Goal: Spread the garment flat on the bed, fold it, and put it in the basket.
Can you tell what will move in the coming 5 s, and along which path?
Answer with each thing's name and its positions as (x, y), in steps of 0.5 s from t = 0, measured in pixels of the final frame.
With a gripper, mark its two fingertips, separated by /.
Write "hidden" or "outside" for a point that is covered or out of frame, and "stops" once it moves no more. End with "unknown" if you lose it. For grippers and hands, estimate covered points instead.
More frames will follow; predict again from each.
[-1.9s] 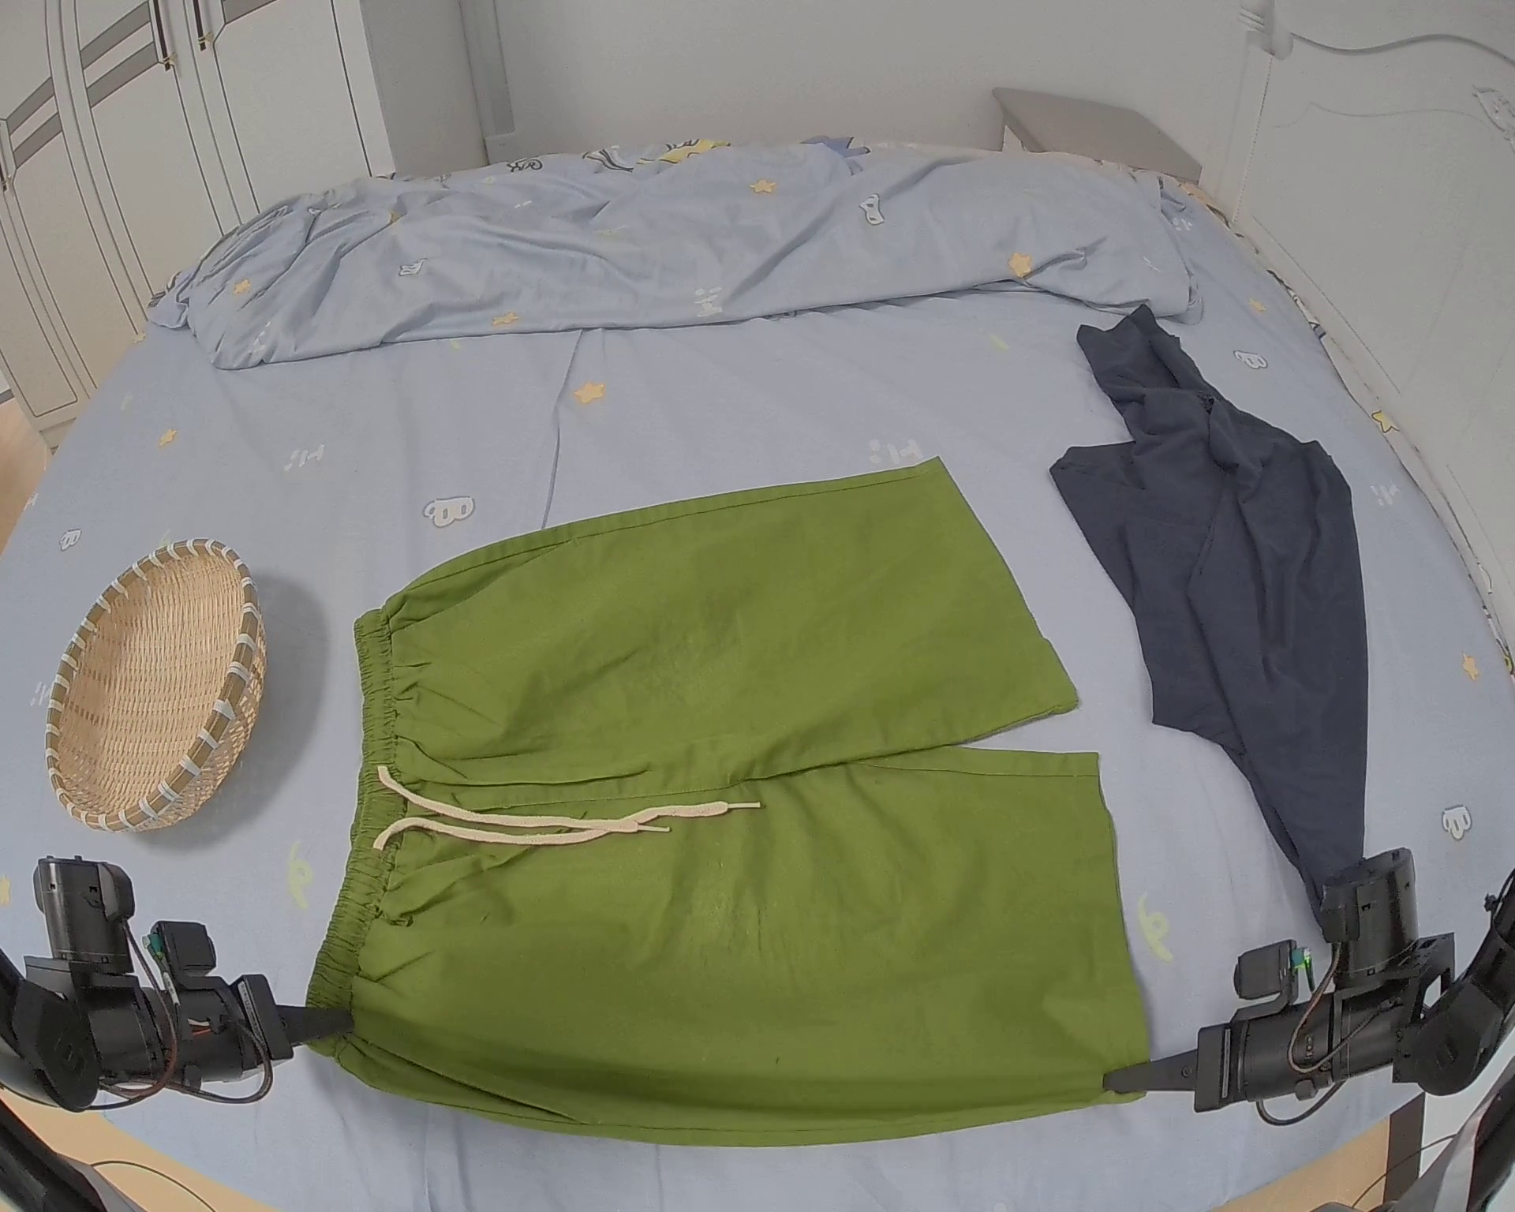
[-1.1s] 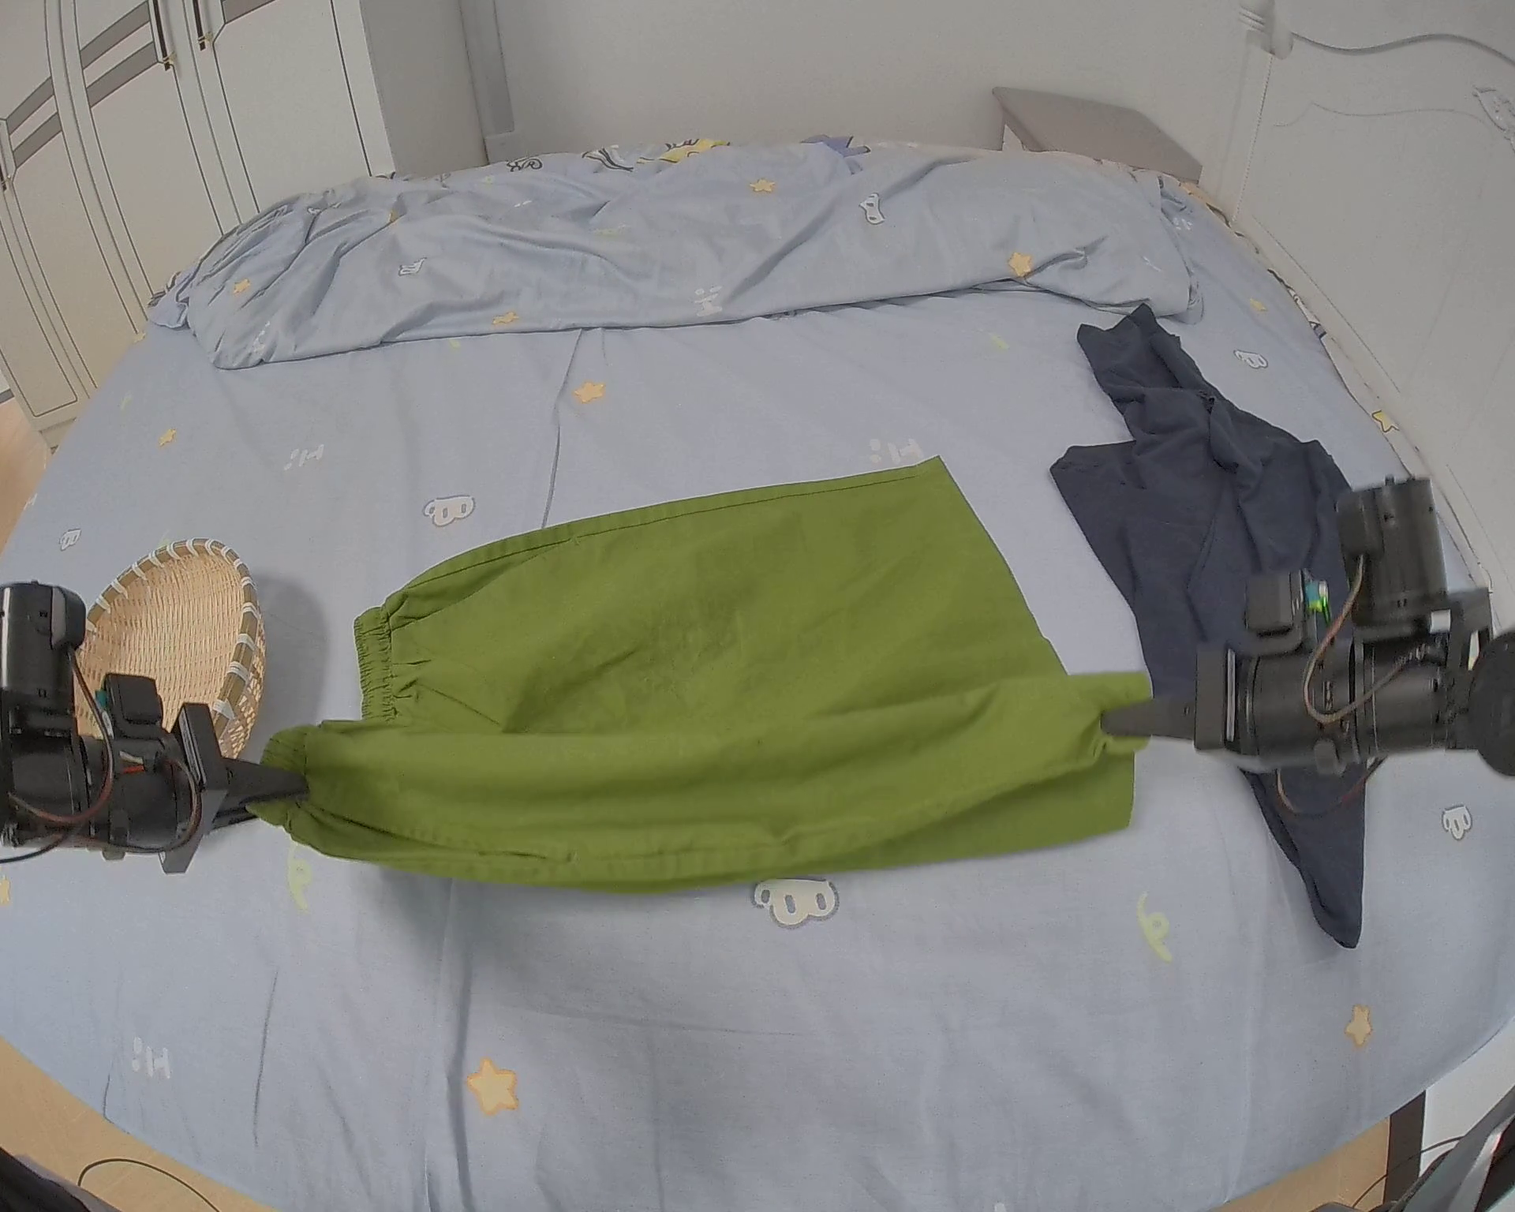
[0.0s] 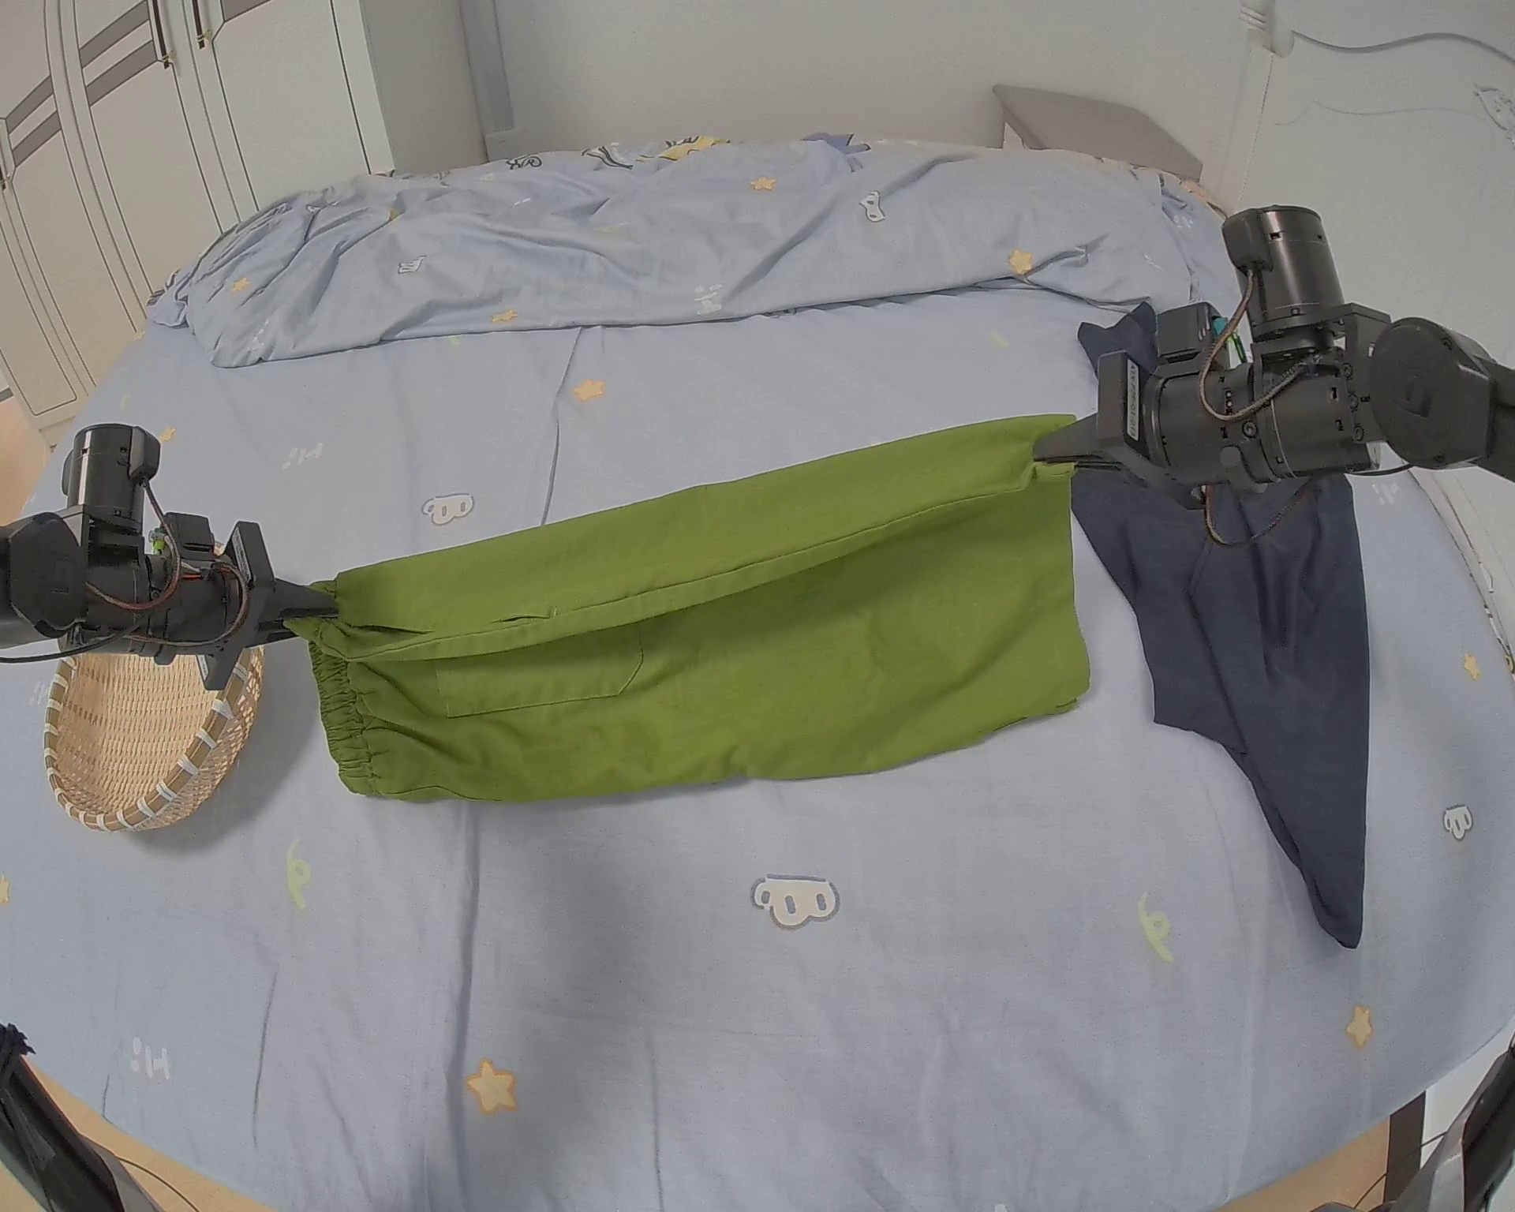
robot's left gripper: (318, 604)/(324, 594) (330, 596)/(336, 588) (346, 603)/(354, 592) (347, 588)/(395, 500) (373, 508)/(413, 418) (349, 472)/(388, 378) (411, 519)/(453, 419) (479, 580)/(538, 497) (497, 517)/(549, 437) (468, 548)/(508, 460) (406, 484)/(456, 386)
robot's right gripper: (1029, 462)/(1036, 465) (1001, 477)/(1007, 480) (981, 526)/(987, 528) (920, 521)/(1012, 551) (930, 500)/(1022, 532) (935, 478)/(1029, 512) (942, 470)/(1036, 505) (946, 465)/(1041, 501) (947, 454)/(1042, 490) (952, 451)/(1047, 488) (969, 457)/(1063, 494)

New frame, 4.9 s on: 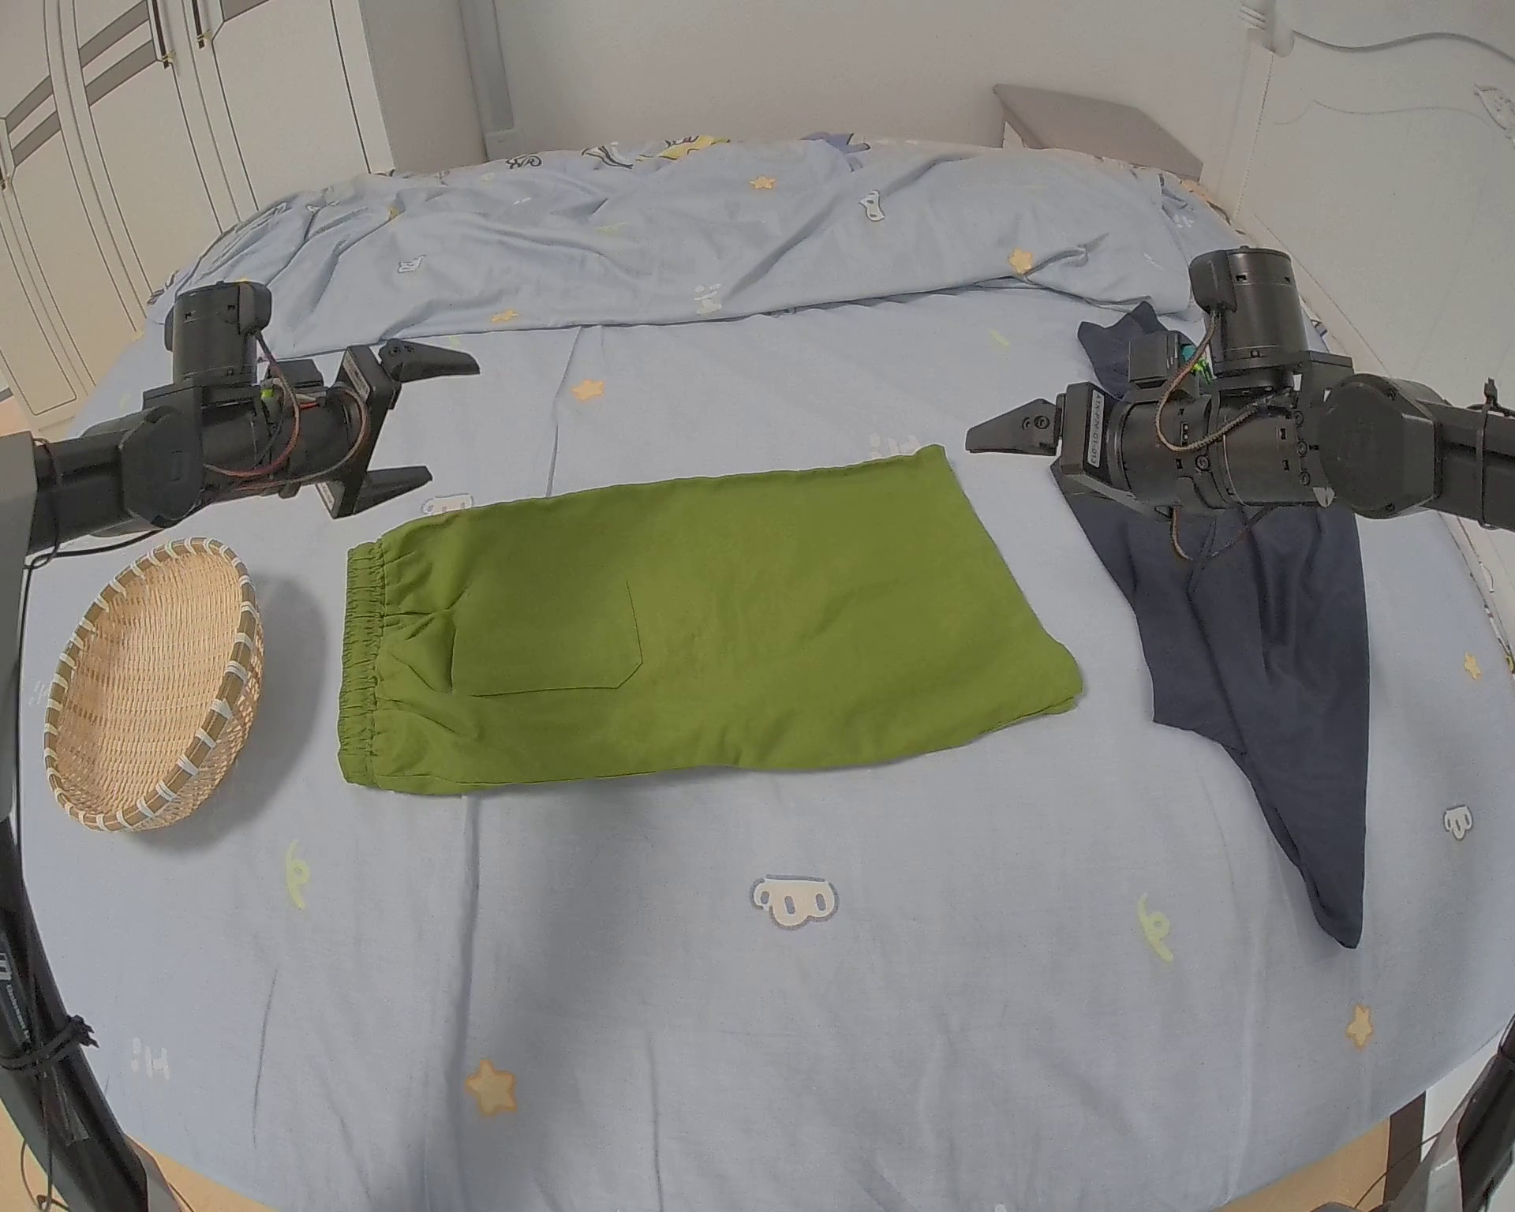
robot's left gripper: (420, 457)/(464, 356) (316, 632)/(388, 552) (297, 688)/(367, 618) (343, 690)/(409, 628) (370, 690)/(427, 620) (382, 679)/(415, 632) (390, 656)/(398, 645) (384, 638)/(392, 626) (397, 641)/(406, 629) stops
robot's right gripper: (964, 453)/(1058, 490) (1013, 536)/(1108, 570) (1053, 525)/(1145, 562) (1040, 539)/(1133, 573) (1039, 538)/(1131, 575) (1040, 539)/(1132, 576) (1045, 539)/(1136, 577) (1024, 598)/(1099, 632) (988, 648)/(1052, 678) (974, 673)/(1033, 704) (1025, 683)/(1031, 687)

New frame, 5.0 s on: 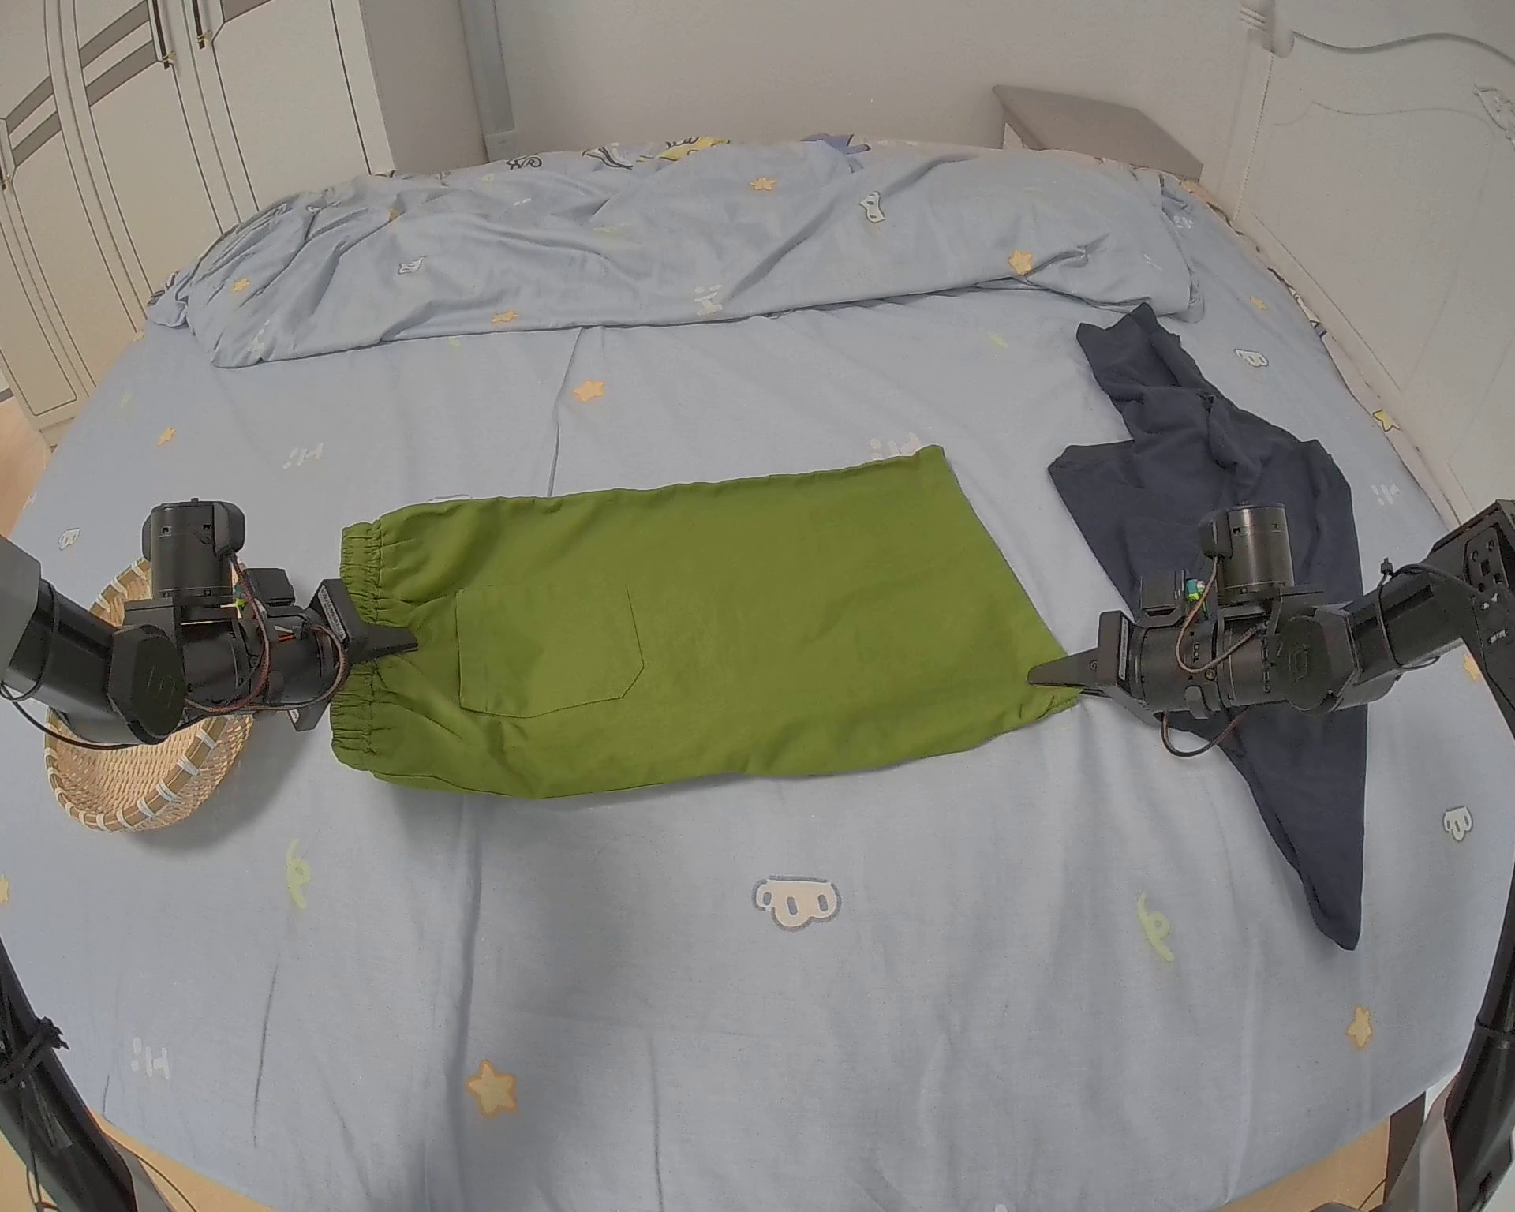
green shorts: (698, 630) (704, 642) (702, 685) (687, 775) (673, 849) (662, 856) (651, 853) (696, 847) (772, 862) (824, 873) (836, 878)
robot's left gripper: (397, 641)/(406, 629) (391, 641)/(400, 629) (365, 706)/(375, 696) (314, 798)/(324, 789) (305, 811)/(316, 804) (305, 804)/(316, 797) (303, 761)/(319, 757) (448, 728)/(470, 721) (683, 753)/(710, 741) (828, 745)/(853, 731) (884, 786)/(915, 770)
robot's right gripper: (1025, 683)/(1031, 687) (1046, 646)/(1052, 650) (1088, 754)/(1094, 757) (1058, 927)/(1066, 926) (1059, 1002)/(1070, 1000) (1044, 967)/(1122, 957) (1104, 745)/(1183, 757) (1122, 714)/(1201, 728) stops

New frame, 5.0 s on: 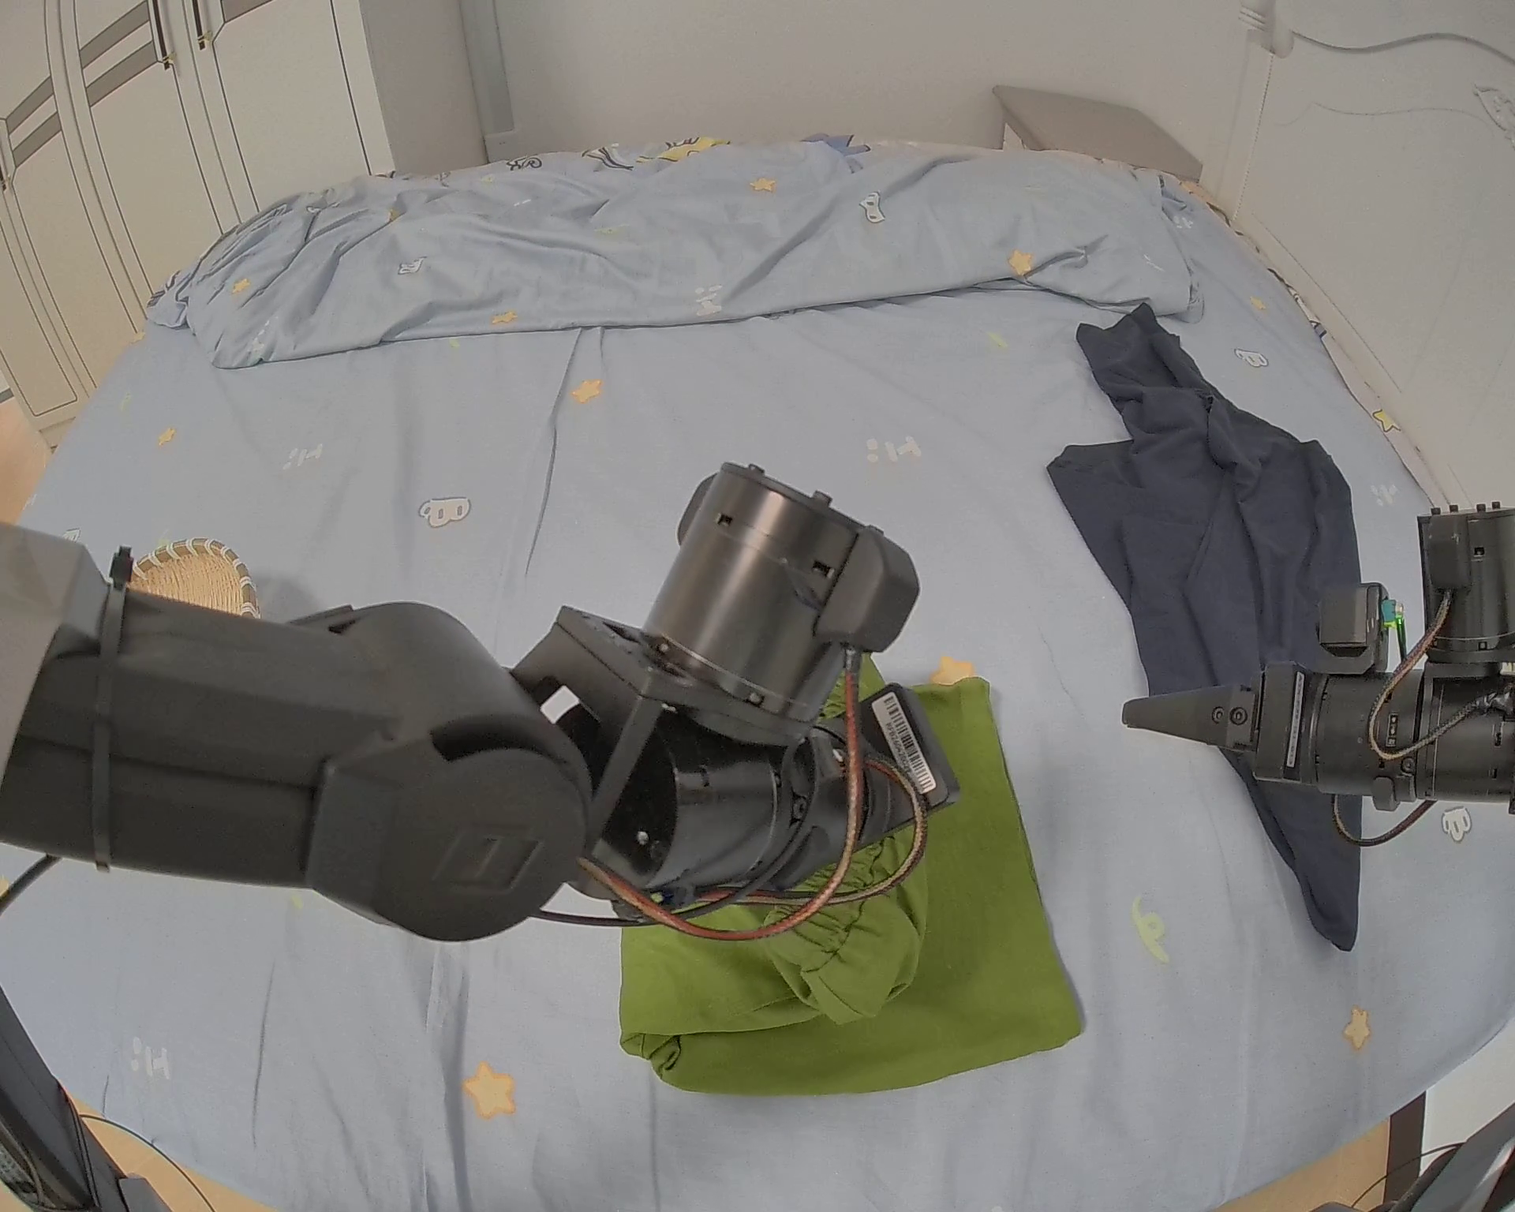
green shorts: (836, 878) (843, 883) (840, 883) (841, 883) (848, 885) (869, 885) (873, 885) (877, 885) (835, 862) (763, 822) (691, 782)
robot's left gripper: (884, 786)/(915, 770) (881, 843)/(1036, 765) (680, 827)/(800, 736) (564, 804)/(648, 729) (590, 833)/(677, 764) (651, 867)/(743, 808) (692, 876)/(783, 825) (733, 872)/(823, 825) (788, 885)/(795, 881) (703, 876)/(711, 873) (635, 701)/(643, 697)
robot's right gripper: (1118, 722)/(1198, 736) (1121, 720)/(1200, 735) (1104, 735)/(1184, 746) (898, 869)/(1000, 844) (864, 1084)/(960, 1041) (935, 1053)/(1019, 1027) (940, 1048)/(1019, 1023) (936, 1053)/(1015, 1026) (935, 1022)/(1013, 998) (1004, 796)/(1082, 806) (1045, 707)/(1128, 729)

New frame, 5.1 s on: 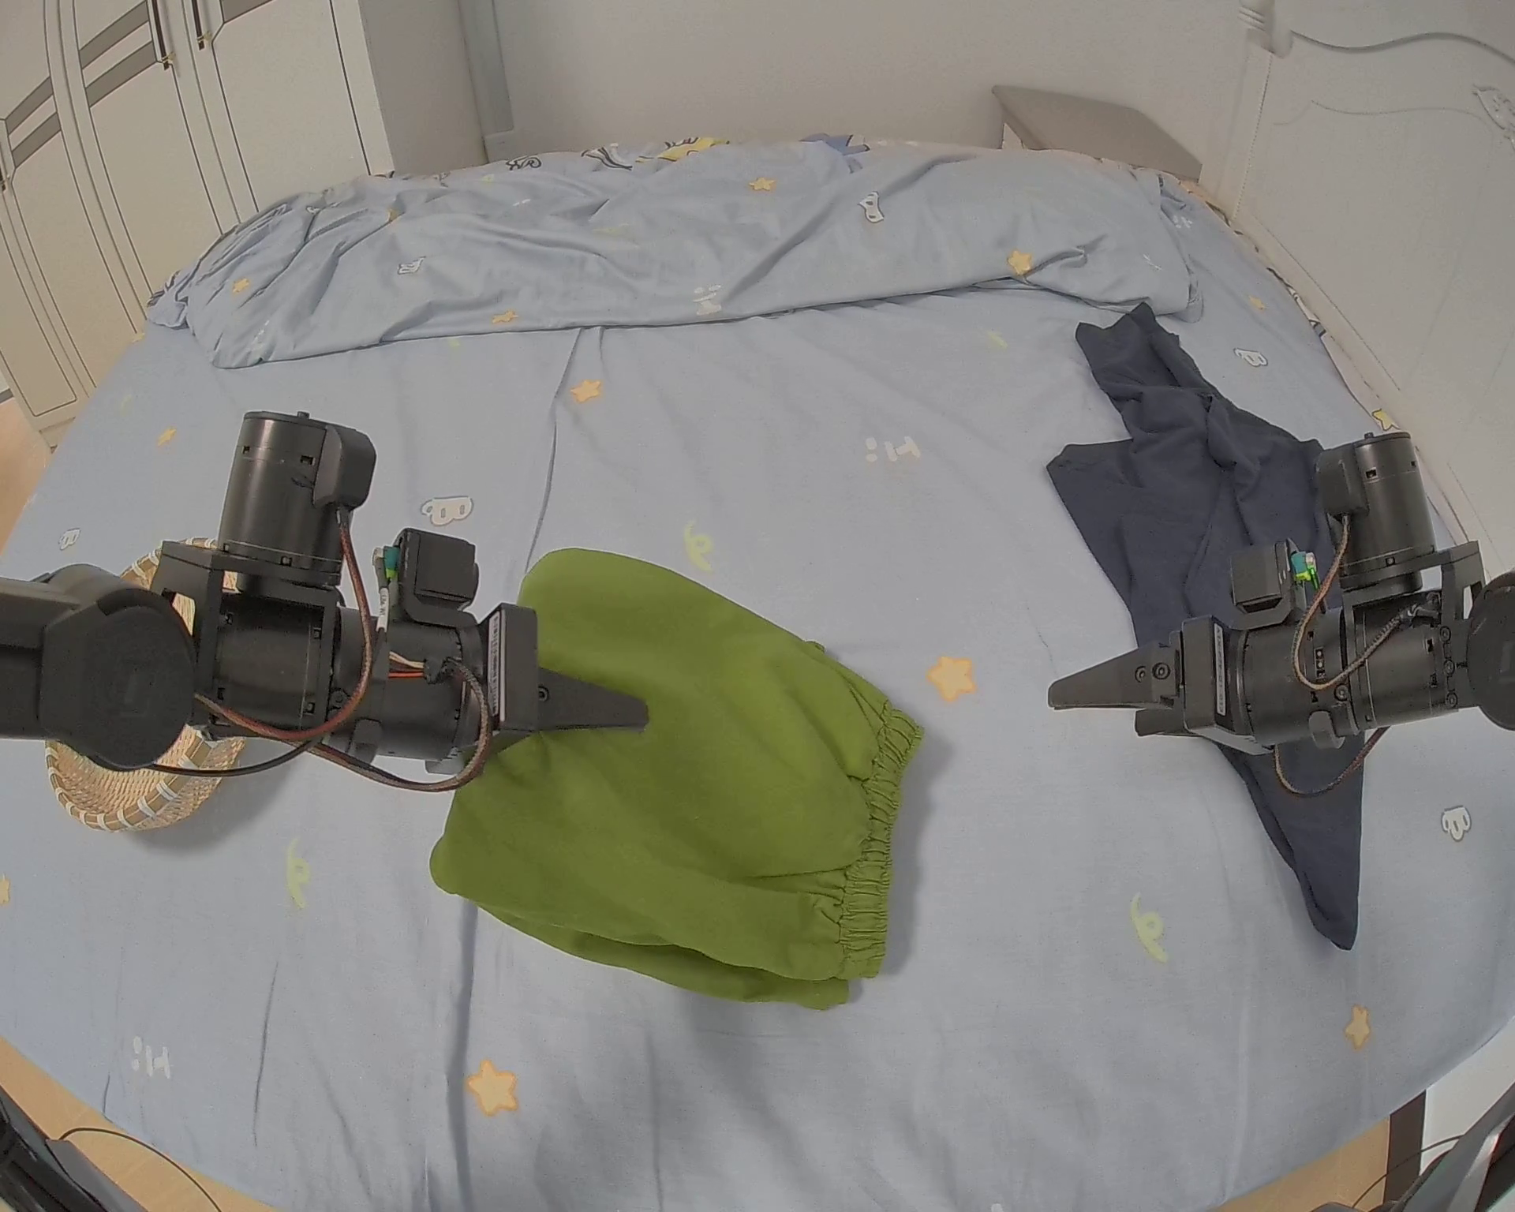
green shorts: (677, 774) (639, 765) (637, 775) (635, 786) (548, 727) (441, 651) (405, 681) (410, 724) (398, 715) stops
robot's left gripper: (626, 697)/(635, 694) (603, 674)/(612, 669) (623, 692)/(632, 688) (612, 702)/(622, 700) (494, 479)/(501, 477) (323, 418)/(327, 413) (275, 603)/(279, 598) (303, 676)/(308, 672) (305, 686)/(311, 682) (259, 679)/(323, 644) (191, 608)/(273, 571)
robot's right gripper: (1045, 706)/(1129, 728) (1052, 694)/(1135, 719) (1055, 690)/(1137, 715) (1057, 691)/(1139, 716) (1065, 693)/(1147, 718) (1070, 688)/(1151, 714) (1077, 678)/(1157, 703) (1074, 687)/(1154, 711) stops

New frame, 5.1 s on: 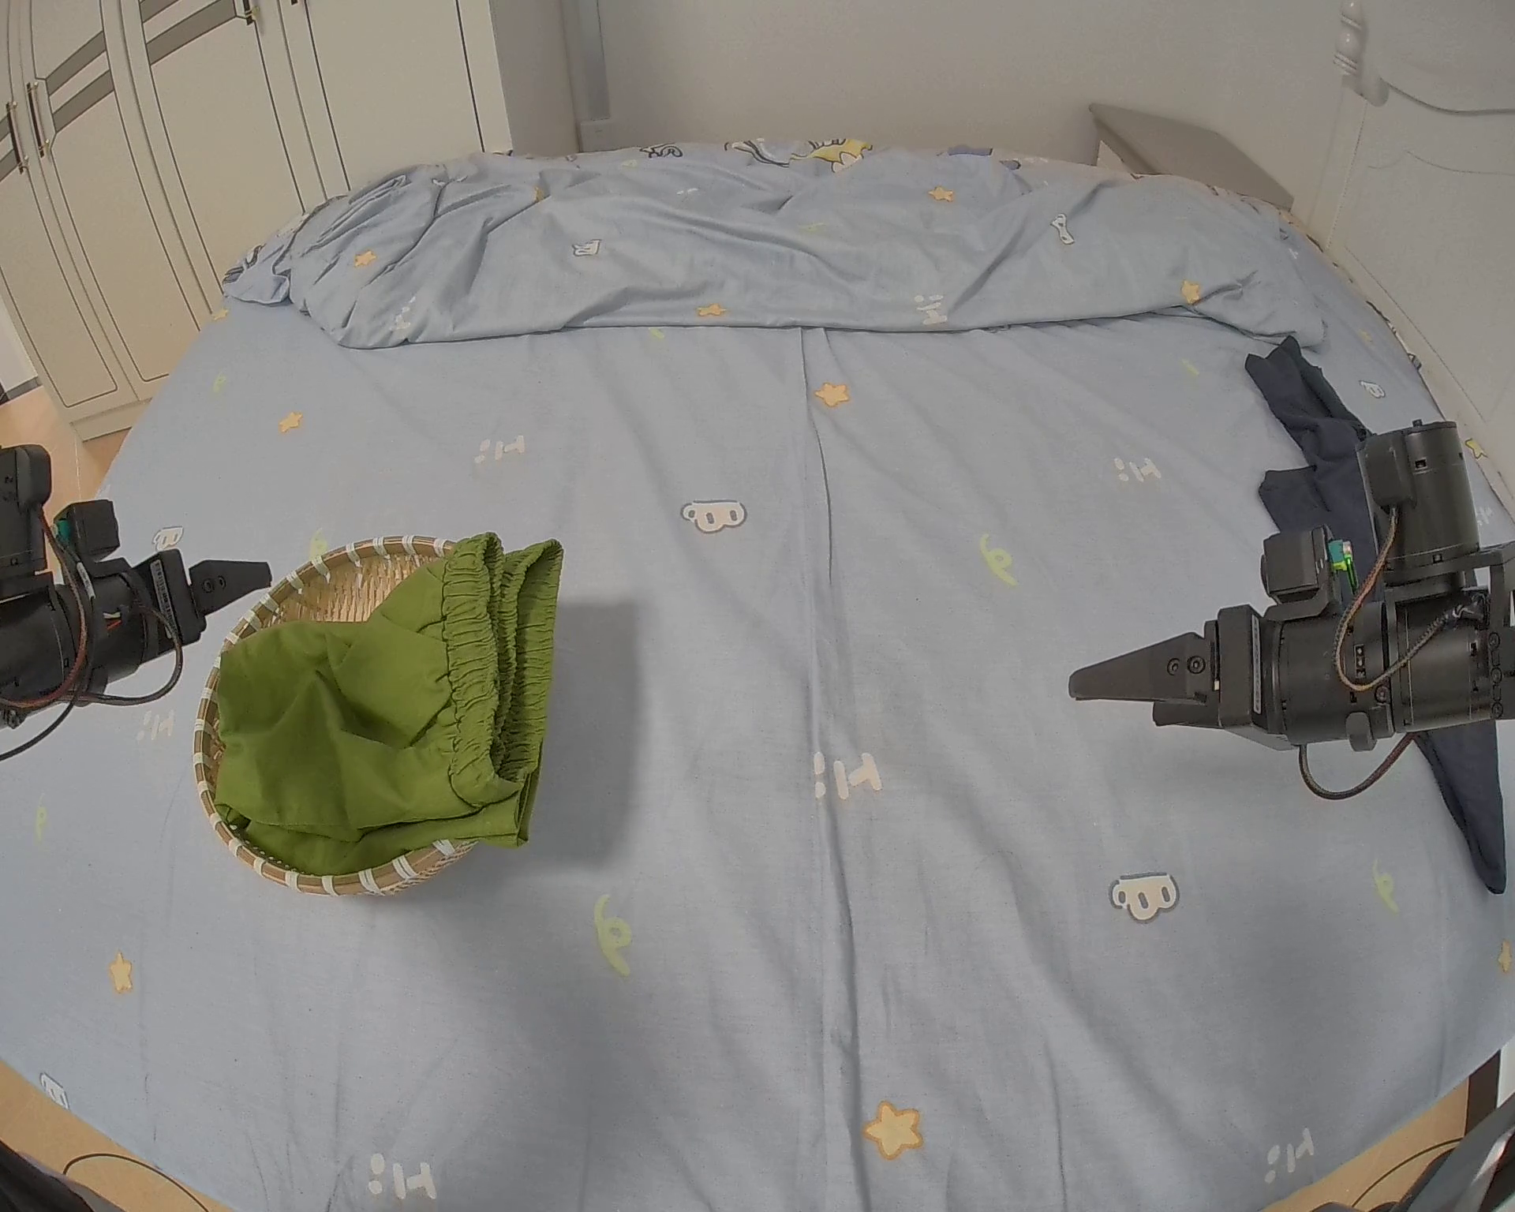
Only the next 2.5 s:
robot's left gripper: (174, 597)/(257, 559) (107, 618)/(191, 587) (22, 873)/(93, 914) (58, 1009)/(152, 1057) (51, 1004)/(162, 1064) (64, 1015)/(169, 1070)
robot's right gripper: (1066, 696)/(1147, 717) (1148, 766)/(1229, 747) (1351, 885)/(1412, 822) (1410, 1022)/(1473, 934) (1410, 1037)/(1492, 974) (1428, 1012)/(1507, 960)

